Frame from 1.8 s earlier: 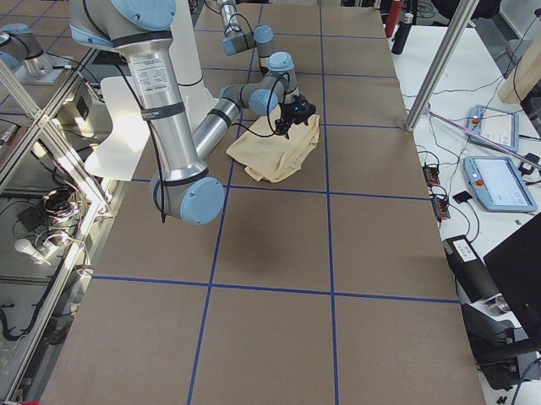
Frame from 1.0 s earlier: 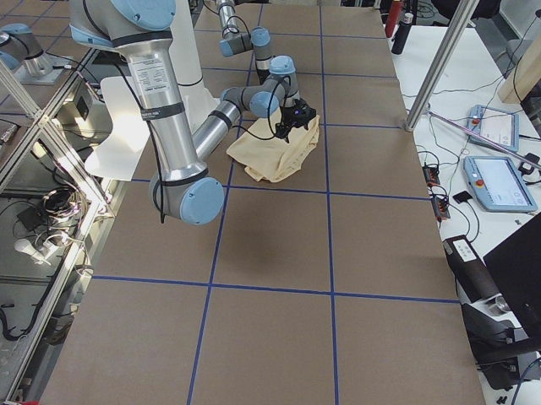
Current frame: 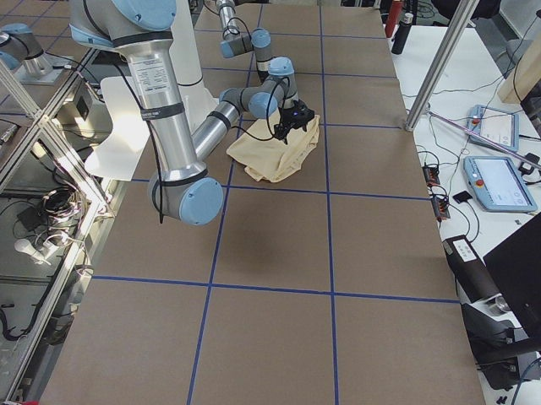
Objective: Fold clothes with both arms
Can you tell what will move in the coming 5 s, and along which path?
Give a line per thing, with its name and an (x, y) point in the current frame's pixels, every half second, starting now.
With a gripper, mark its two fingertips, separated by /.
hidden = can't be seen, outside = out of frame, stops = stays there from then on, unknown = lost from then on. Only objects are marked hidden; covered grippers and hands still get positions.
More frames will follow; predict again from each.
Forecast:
pale yellow garment: (275, 144) (276, 143) (277, 141) (290, 131) (303, 122) stops
robot's left gripper: (272, 105)/(274, 106) (275, 105)/(276, 105) (281, 103)/(281, 103) (315, 93)/(315, 93) (348, 85)/(350, 87) (345, 73)/(349, 75) (343, 71)/(347, 73) stops
robot's right gripper: (304, 132)/(287, 144) (304, 132)/(287, 144) (304, 132)/(287, 143) (304, 133)/(287, 144) (300, 134)/(283, 145) (283, 126)/(266, 136) (267, 125)/(251, 135) (267, 132)/(252, 141) (268, 135)/(254, 142) (267, 135)/(256, 142) (263, 139)/(262, 139)

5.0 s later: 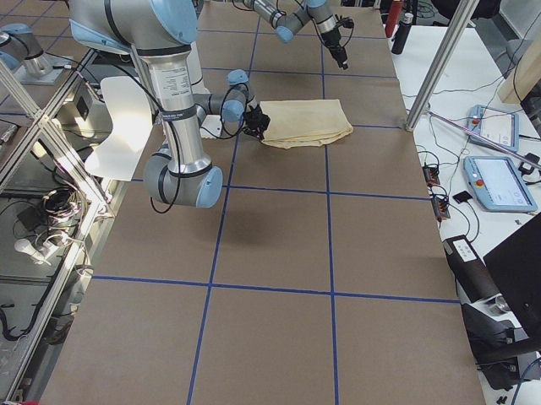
robot's left gripper: (342, 67)/(346, 69) (340, 66)/(344, 68) (306, 76)/(311, 76) (269, 92)/(274, 93) (262, 99)/(267, 100) (258, 102)/(262, 103) (257, 103)/(261, 104) (259, 105)/(260, 105) (260, 104)/(260, 104) (255, 94)/(255, 94) (251, 81)/(251, 81)
robot's right gripper: (263, 139)/(262, 139) (263, 136)/(262, 136) (261, 136)/(260, 136) (260, 135)/(260, 135) (260, 135)/(260, 135) (260, 135)/(260, 135) (260, 134)/(260, 135) (260, 134)/(260, 135) (260, 135)/(259, 135) (255, 135)/(254, 135) (255, 121)/(254, 122)

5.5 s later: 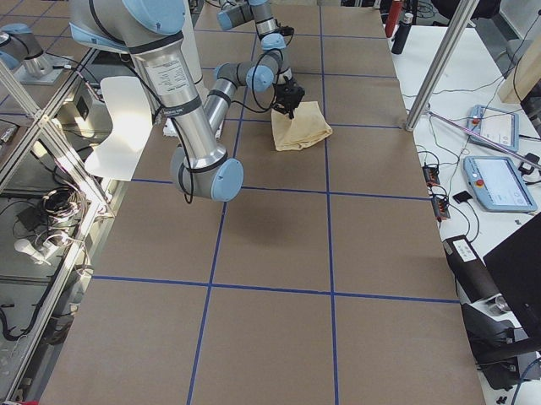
pale yellow garment: (298, 123) (303, 123) (308, 123) stops
robot's left gripper: (281, 78)/(281, 78) (309, 85)/(309, 85) (322, 90)/(322, 90) (332, 77)/(338, 79) (330, 67)/(335, 71) (329, 43)/(328, 49) (329, 11)/(323, 19) outside outside outside outside
robot's right gripper: (293, 118)/(292, 118) (321, 123)/(320, 123) (333, 128)/(332, 128) (364, 123)/(355, 130) (369, 140)/(356, 154) (367, 175)/(360, 194) (354, 228)/(353, 255) (324, 265)/(327, 295) (314, 273)/(316, 304) (312, 273)/(314, 304) (313, 268)/(315, 298)

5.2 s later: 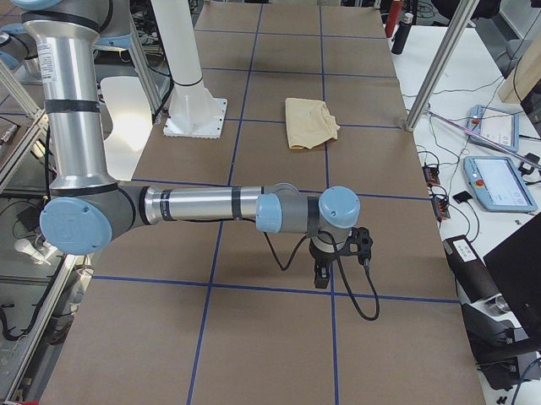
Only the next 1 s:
robot's right gripper: (317, 254)/(317, 283) (316, 242)/(312, 270) (315, 240)/(313, 267)

